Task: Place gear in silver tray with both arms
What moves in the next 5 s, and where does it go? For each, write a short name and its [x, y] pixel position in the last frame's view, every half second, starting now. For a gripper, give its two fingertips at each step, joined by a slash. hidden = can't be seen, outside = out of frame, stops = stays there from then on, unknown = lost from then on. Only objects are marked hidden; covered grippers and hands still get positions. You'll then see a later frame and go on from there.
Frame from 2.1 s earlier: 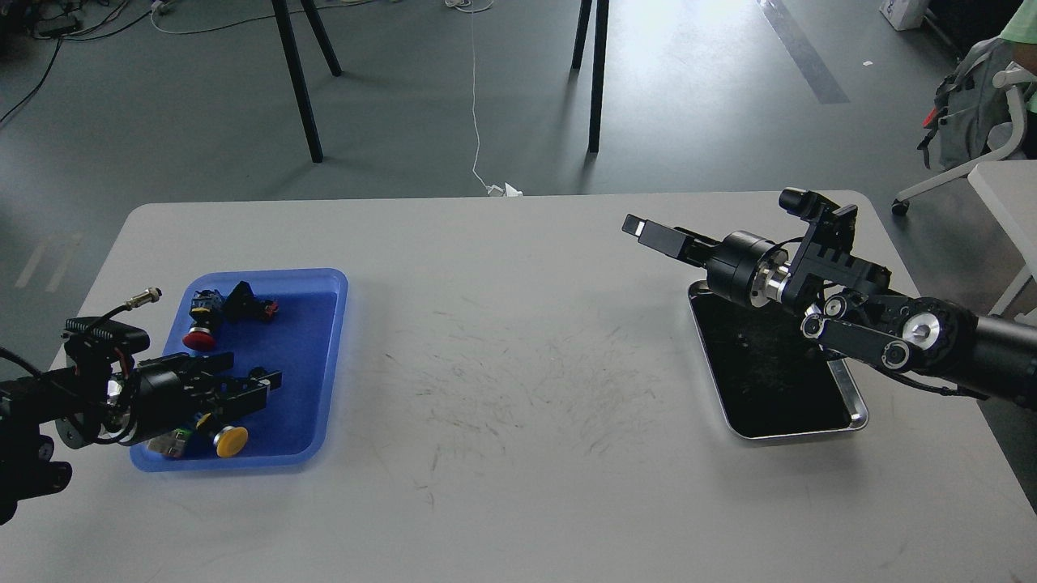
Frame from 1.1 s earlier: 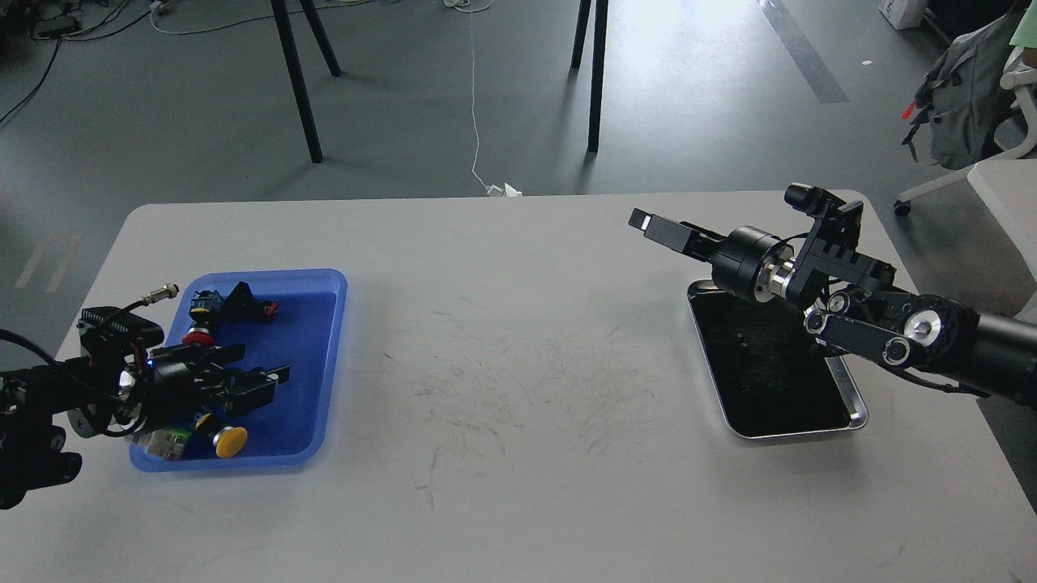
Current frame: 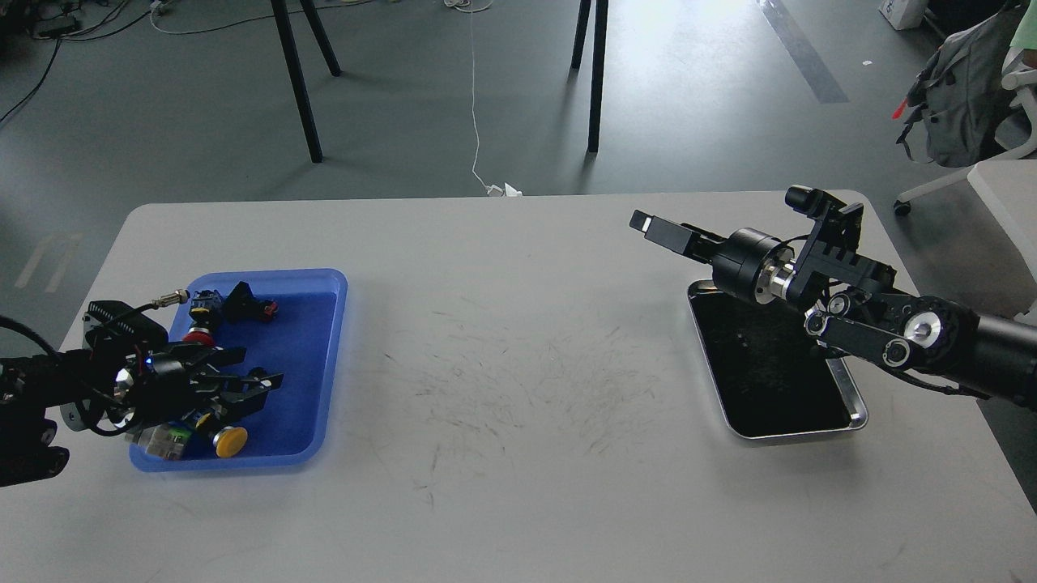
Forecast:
small black gear: [258, 376] [258, 376] [258, 376] [258, 376] [258, 376] [258, 376] [253, 374] [269, 334] [376, 298] [482, 318] [540, 348]
robot's left gripper: [280, 377]/[246, 356] [276, 375]/[247, 357] [273, 379]/[248, 362] [274, 376]/[251, 361] [274, 378]/[256, 364] [274, 379]/[261, 369] [267, 374]/[255, 366] [275, 336]/[263, 328] [385, 288]/[375, 279] [505, 325]/[497, 313] [567, 359]/[559, 346]
robot's right gripper: [636, 221]/[673, 233] [636, 221]/[673, 233] [636, 222]/[673, 234] [636, 221]/[674, 233] [637, 222]/[674, 234] [637, 221]/[674, 233] [636, 220]/[674, 232] [640, 219]/[677, 231] [650, 163]/[684, 182] [681, 98]/[707, 129] [683, 96]/[708, 127]

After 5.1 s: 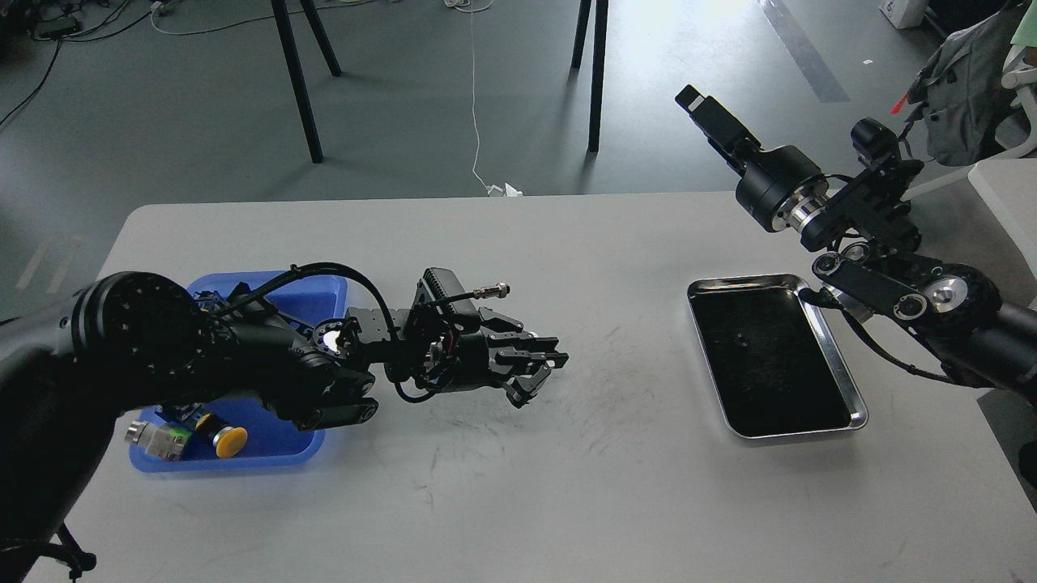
small black gear: [551, 355] [537, 364] [530, 374] stops
robot's left gripper: [562, 358]/[554, 346] [554, 369]/[540, 351] [567, 302]/[533, 279] [392, 119]/[350, 133] [254, 96]/[227, 140] [222, 104]/[224, 168] [225, 93]/[247, 161] [200, 74]/[232, 142] [186, 90]/[220, 158] [163, 79]/[202, 147] [146, 74]/[187, 143]
robot's right gripper: [682, 97]/[708, 128] [690, 100]/[716, 131] [688, 103]/[715, 134] [650, 128]/[679, 156] [550, 186]/[594, 188] [489, 310]/[523, 264] [534, 336]/[556, 281] [547, 344]/[568, 291] [542, 360]/[563, 309] [509, 370]/[532, 320] [501, 395]/[524, 345]

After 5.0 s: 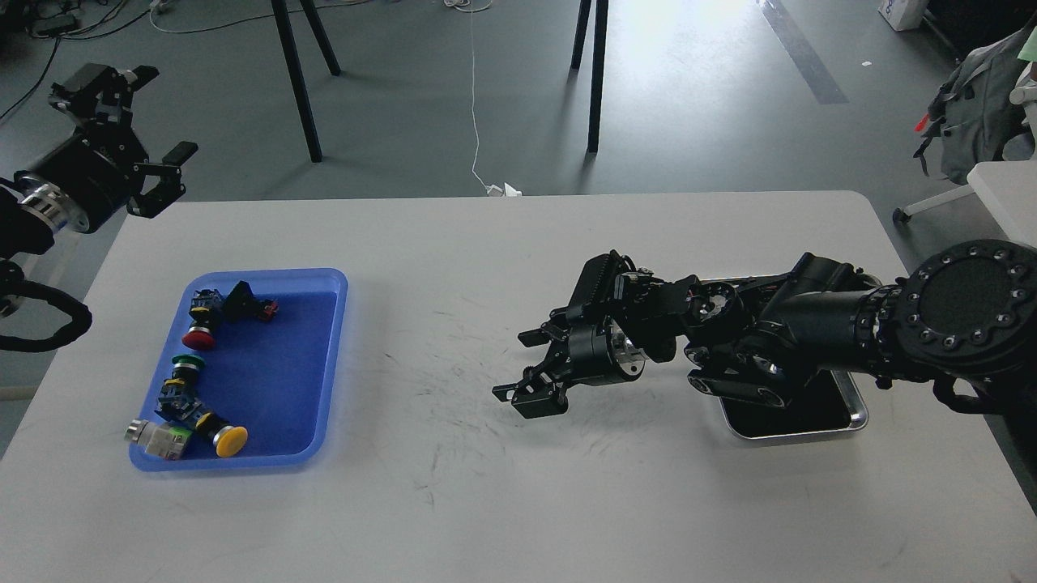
small black gear: [530, 374] [530, 374] [530, 374] [528, 378] [529, 379] [529, 360] [525, 322] [576, 306] [652, 300] [746, 326] [806, 363]
robot's left gripper: [146, 74]/[187, 143] [136, 65]/[180, 135] [125, 59]/[171, 130] [116, 55]/[163, 126] [111, 54]/[159, 125] [105, 52]/[154, 124] [104, 58]/[152, 129] [115, 68]/[162, 138] [122, 71]/[168, 141] [136, 85]/[179, 153] [155, 102]/[196, 168]
robot's right gripper: [501, 396]/[525, 346] [514, 404]/[538, 357] [517, 407]/[539, 362] [524, 407]/[536, 380] [534, 389]/[534, 388] [535, 363]/[535, 362] [520, 326]/[520, 325] [520, 321]/[520, 320] [656, 304]/[656, 303] [767, 324]/[768, 323] [812, 370]/[813, 368]

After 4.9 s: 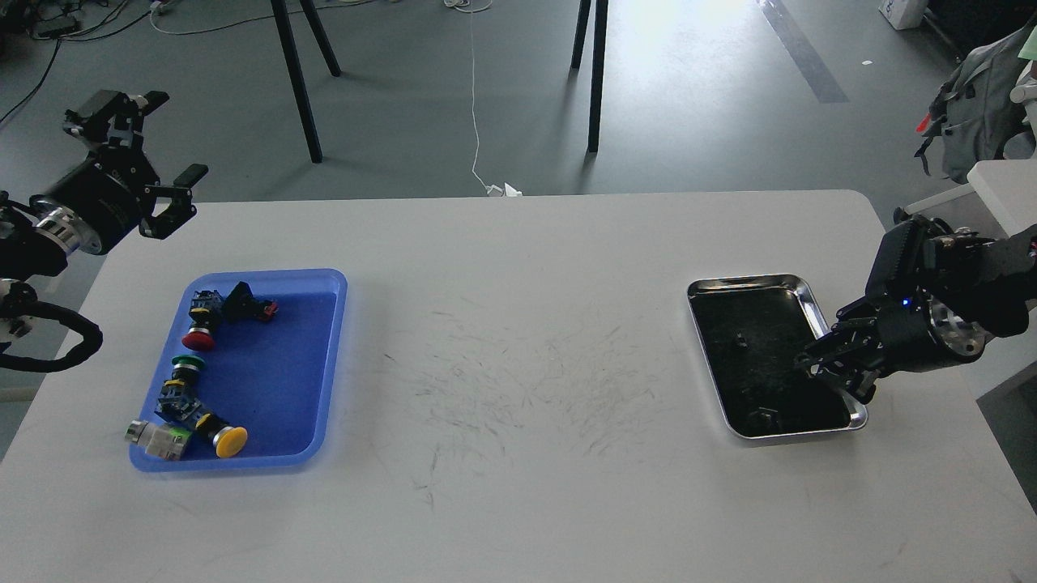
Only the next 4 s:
small black gear: [805, 361] [802, 367] [796, 373] stops
robot's left gripper: [157, 99]/[197, 165] [150, 107]/[191, 173] [150, 109]/[190, 174] [144, 111]/[185, 177] [168, 90]/[214, 158] [166, 78]/[216, 146] [242, 72]/[276, 142] [279, 77]/[310, 144] [249, 88]/[292, 151]
robot's right gripper: [809, 368]/[809, 366] [799, 379]/[800, 376] [795, 388]/[806, 363] [757, 350]/[779, 314] [691, 234]/[725, 207] [693, 70]/[720, 103] [654, 41]/[665, 93] [671, 44]/[659, 107] [689, 61]/[660, 127]

